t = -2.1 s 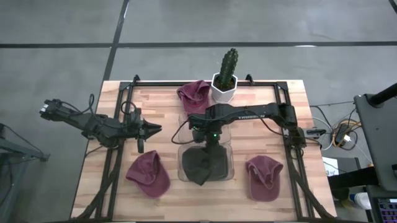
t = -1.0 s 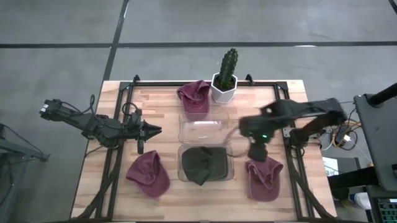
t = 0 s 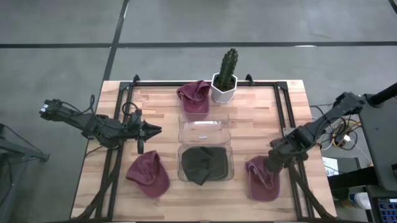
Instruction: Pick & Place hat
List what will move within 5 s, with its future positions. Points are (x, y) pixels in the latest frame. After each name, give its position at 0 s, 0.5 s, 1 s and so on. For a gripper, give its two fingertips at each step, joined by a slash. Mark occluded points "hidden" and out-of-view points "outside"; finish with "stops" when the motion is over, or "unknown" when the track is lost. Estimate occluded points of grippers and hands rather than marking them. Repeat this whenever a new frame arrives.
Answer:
maroon cap: (264, 177) (264, 177) (264, 177) (263, 179) (260, 181) (260, 184) (265, 176) (239, 141) (214, 124) (202, 121) (202, 122)
robot's right gripper: (276, 172)/(284, 169) (277, 179)/(285, 178) (274, 179)/(282, 178) (268, 179)/(275, 178) (270, 177)/(271, 177) (269, 182)/(269, 182) (278, 169)/(278, 169) (248, 132)/(248, 131) (221, 111)/(221, 111) (210, 110)/(210, 110) (207, 111)/(207, 111)

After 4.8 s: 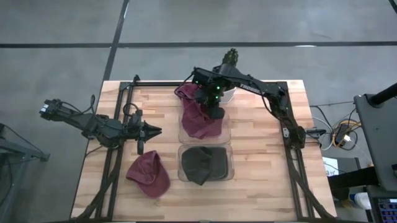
robot's left gripper: (161, 129)/(161, 131) (161, 129)/(161, 131) (161, 129)/(161, 131) (161, 129)/(161, 131) (161, 129)/(161, 131) (160, 133)/(160, 134) (161, 152)/(162, 152) (146, 172)/(148, 172) (141, 188)/(143, 188) (138, 192)/(139, 193) (136, 192)/(138, 193)
robot's right gripper: (207, 110)/(207, 110) (205, 115)/(205, 115) (206, 116)/(206, 116) (208, 120)/(207, 117) (210, 110)/(210, 105) (230, 107)/(229, 103) (242, 119)/(242, 116) (250, 123)/(250, 120) (252, 126)/(252, 124) stops

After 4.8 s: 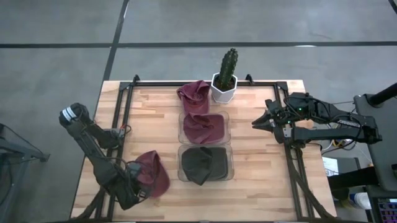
maroon cap: (149, 174) (149, 174) (149, 174) (149, 174) (150, 174) (152, 173) (155, 172) (160, 171) (165, 170) (168, 170) (154, 149)
robot's left gripper: (138, 192)/(139, 193) (130, 194)/(131, 195) (131, 197)/(133, 198) (130, 196)/(136, 197) (139, 191)/(145, 191) (135, 190)/(142, 190) (141, 190)/(148, 189) (147, 184)/(153, 183) (153, 179)/(159, 179) (159, 179)/(159, 179) (146, 158)/(146, 158)

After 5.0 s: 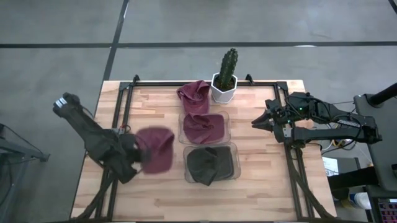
maroon cap: (154, 149) (171, 116) (185, 98) (189, 93) (189, 92) (191, 95) (196, 104) (202, 116) (203, 120) (204, 124) (204, 127)
robot's left gripper: (146, 158)/(146, 158) (165, 121)/(165, 121) (178, 111)/(178, 111) (182, 105)/(183, 105) (182, 104)/(182, 104) (182, 105)/(183, 105) (186, 120)/(189, 124) (168, 135)/(170, 140) (164, 136)/(167, 142) stops
robot's right gripper: (252, 126)/(251, 124) (244, 122)/(243, 119) (234, 116)/(232, 108) (216, 106)/(215, 96) (200, 103)/(201, 93) (201, 97)/(201, 96) (209, 94)/(209, 94) (209, 109)/(209, 109) (206, 117)/(206, 117) (208, 119)/(208, 119) (208, 122)/(208, 120)

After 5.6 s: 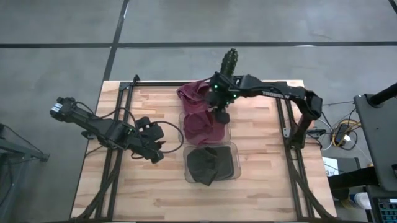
robot's left gripper: (165, 137)/(167, 142) (166, 135)/(168, 140) (166, 134)/(168, 139) (166, 128)/(168, 134) (161, 109)/(165, 113) (184, 90)/(187, 94) (176, 72)/(180, 73) (173, 68)/(178, 69) (166, 75)/(171, 75) (170, 72)/(175, 72) (176, 80)/(181, 81)
robot's right gripper: (210, 114)/(209, 109) (200, 112)/(200, 112) (200, 113)/(200, 113) (202, 103)/(202, 103) (205, 90)/(206, 88) (220, 90)/(221, 87) (236, 82)/(237, 79) (239, 84)/(239, 82) (242, 85)/(243, 82) stops

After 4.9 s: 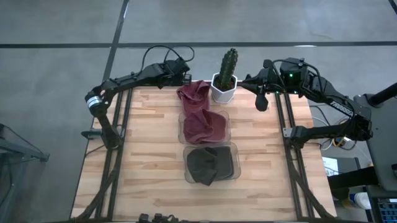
maroon cap: (195, 99) (195, 99) (195, 99) (195, 99) (195, 99) (195, 99) (195, 99) (194, 99) (192, 98) (178, 75) (178, 64)
robot's left gripper: (174, 77)/(179, 77) (170, 85)/(175, 86) (172, 81)/(176, 81) (173, 83)/(178, 83) (179, 95)/(184, 94) (181, 97)/(185, 97) (182, 99)/(186, 98) (182, 104)/(186, 103) (181, 98)/(181, 98) (167, 77)/(168, 77) (173, 72)/(173, 72)
robot's right gripper: (242, 86)/(242, 83) (246, 87)/(246, 84) (246, 89)/(247, 86) (245, 88)/(246, 85) (245, 89)/(246, 85) (244, 89)/(245, 86) (243, 89)/(244, 86) (243, 89)/(244, 86) (243, 89)/(244, 86) (243, 89)/(244, 86) (234, 91)/(235, 86)

